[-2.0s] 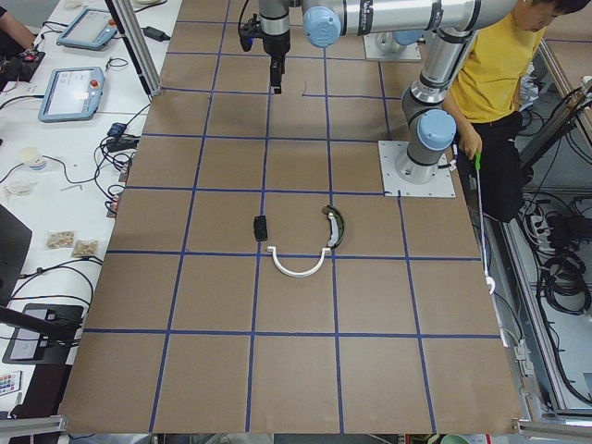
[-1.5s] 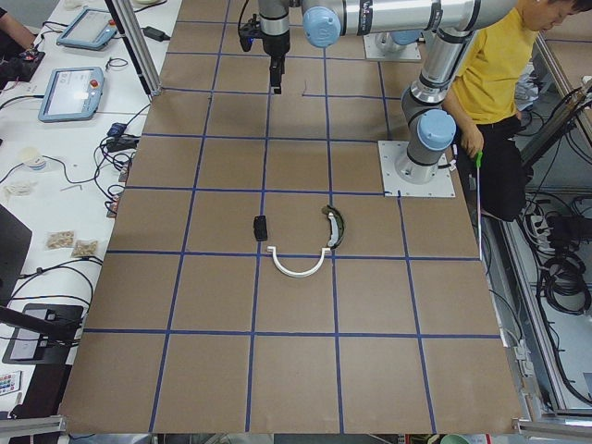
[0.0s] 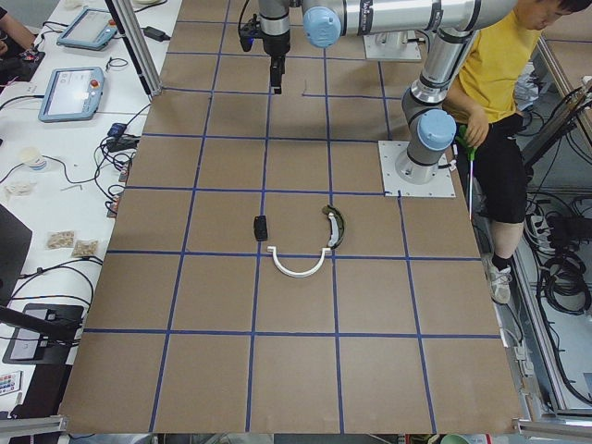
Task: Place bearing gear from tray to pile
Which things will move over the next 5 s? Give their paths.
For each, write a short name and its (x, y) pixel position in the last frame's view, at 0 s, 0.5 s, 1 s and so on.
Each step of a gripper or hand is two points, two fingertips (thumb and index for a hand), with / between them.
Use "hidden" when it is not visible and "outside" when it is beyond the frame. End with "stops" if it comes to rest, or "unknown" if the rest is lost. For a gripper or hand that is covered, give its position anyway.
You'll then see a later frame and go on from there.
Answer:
hand on the left: (479, 142)/(471, 146) (512, 110)/(505, 118) (525, 99)/(518, 109) (524, 103)/(516, 113) (517, 113)/(510, 122) (511, 122)/(505, 130) (501, 132)/(495, 139) (485, 139)/(478, 147) (475, 145)/(468, 153) (478, 148)/(470, 156) (480, 151)/(472, 159)
hand on the right: outside outside outside outside outside outside outside outside (525, 128)/(530, 134) (511, 137)/(512, 144) (497, 145)/(495, 155)
robot's left gripper: (278, 94)/(281, 76) (278, 95)/(281, 76) (278, 94)/(281, 76) (278, 95)/(281, 76) (278, 95)/(281, 76) (278, 95)/(281, 76) (278, 94)/(281, 76) (277, 95)/(281, 76) (276, 95)/(279, 76) (273, 99)/(277, 80) (270, 104)/(273, 85)
robot's right gripper: outside outside outside outside outside outside outside outside (269, 53)/(269, 50) (283, 93)/(283, 90) (274, 79)/(275, 68)

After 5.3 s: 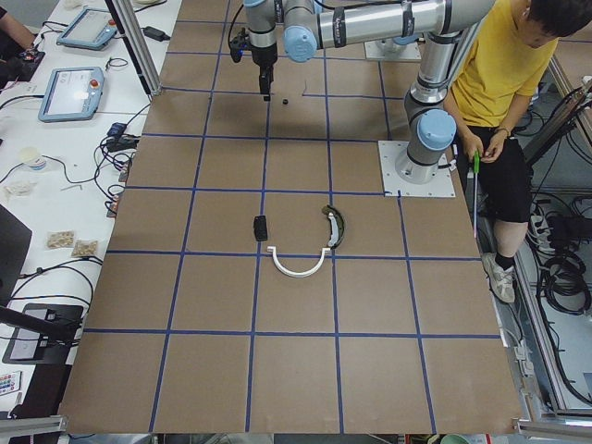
small black bearing gear: (285, 102) (285, 102) (285, 102) (285, 102) (285, 102) (285, 102) (285, 102) (281, 127) (277, 162) (272, 197) (284, 231)
small black bearing gear: hidden hidden hidden hidden hidden hidden hidden hidden hidden (279, 75) (285, 106)
hand on the left: (481, 154)/(473, 161) (481, 153)/(472, 160) (480, 152)/(472, 159) (482, 151)/(475, 159) (481, 146)/(475, 154) (474, 135)/(469, 143) (467, 124)/(463, 131) (470, 123)/(465, 130) (475, 125)/(470, 133) stops
hand on the right: (488, 151)/(484, 161) (490, 148)/(485, 156) (491, 145)/(485, 152) (489, 147)/(486, 155) (489, 149)/(487, 159) (491, 146)/(489, 156) (493, 144)/(491, 153) (494, 143)/(492, 151) stops
robot's left gripper: (268, 102)/(270, 84) (270, 93)/(274, 77) (274, 101)/(279, 86) (277, 108)/(282, 93) (281, 107)/(287, 93) (283, 107)/(287, 96) (285, 105)/(286, 101) (274, 107)/(275, 103) (260, 141)/(260, 136) (275, 202)/(275, 196) (287, 231)/(286, 225)
robot's right gripper: (263, 33)/(263, 20) outside outside outside outside outside outside outside (272, 22)/(271, 19) (278, 81)/(279, 78) (285, 109)/(286, 105)

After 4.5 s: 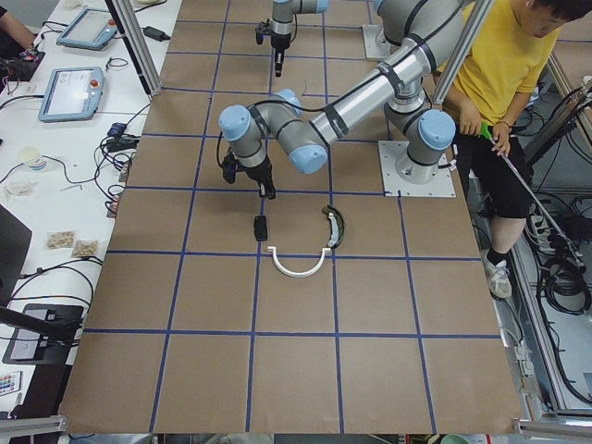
small black bearing gear: (272, 196) (284, 230) (285, 234) stops
small black bearing gear: (278, 75) (285, 105) (286, 108) (286, 108) (286, 108) hidden hidden (286, 108) (286, 108) (286, 108) (275, 114)
hand on the left: (481, 127)/(475, 135) (479, 127)/(473, 136) (478, 122)/(471, 130) (476, 116)/(469, 124) (474, 112)/(467, 119) (470, 111)/(464, 119) (471, 111)/(465, 119) (476, 108)/(470, 117) (481, 105)/(475, 114) (481, 105)/(475, 114) (477, 109)/(471, 117)
hand on the right: (495, 141)/(493, 151) (493, 139)/(492, 147) (491, 133)/(489, 142) (488, 128)/(485, 135) (486, 124)/(481, 131) (484, 128)/(479, 136) (484, 127)/(479, 137) (489, 122)/(485, 132) (494, 116)/(492, 125) (493, 118)/(491, 126) (508, 134)/(509, 143)
robot's left gripper: (275, 201)/(274, 195) (287, 231)/(286, 224) (287, 237)/(286, 231) (287, 242)/(284, 225) (267, 217)/(266, 195) (249, 155)/(252, 136) (262, 117)/(265, 100) (279, 112)/(282, 96) (285, 115)/(288, 100) (286, 116)/(289, 105) (286, 113)/(287, 108)
robot's right gripper: (278, 80)/(278, 77) (285, 109)/(286, 105) (270, 77)/(272, 66) (271, 13)/(270, 0) outside outside outside outside outside outside outside

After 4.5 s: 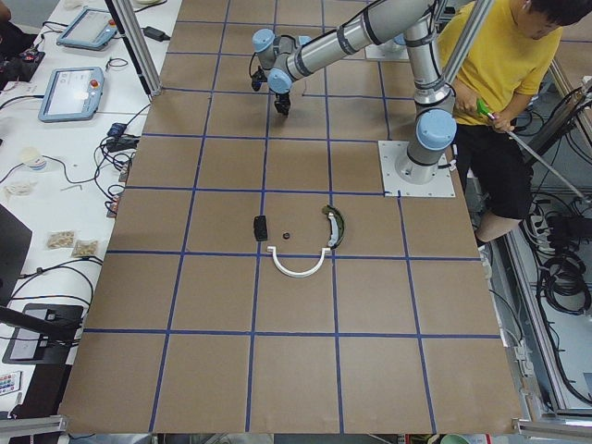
small black bearing gear: (286, 108) (276, 114) (265, 120) (259, 141) (264, 190) (275, 210) (284, 225) (286, 227) stops
hand on the left: (481, 105)/(475, 114) (477, 109)/(471, 117) (473, 113)/(467, 121) (469, 119)/(464, 127) (468, 130)/(462, 138) (469, 137)/(462, 144) (470, 143)/(463, 149) (471, 143)/(463, 150) (483, 134)/(475, 143) (503, 118)/(494, 134) (518, 107)/(509, 126)
hand on the right: (493, 117)/(490, 126) (508, 134)/(509, 143) (523, 151)/(527, 160) (532, 166)/(538, 175) (527, 175)/(530, 181) (528, 171)/(530, 177) (526, 162)/(528, 170) (519, 145)/(521, 158) (517, 128)/(518, 141) (516, 111)/(516, 121) (516, 97)/(514, 106)
robot's left gripper: (286, 116)/(289, 105) (286, 113)/(287, 108) (272, 116)/(273, 111) (255, 154)/(256, 149) (269, 206)/(270, 201) (282, 223)/(282, 217) (285, 226)/(285, 221) (286, 229)/(286, 223) (288, 231)/(288, 225) (287, 235)/(287, 220) (270, 218)/(271, 196)

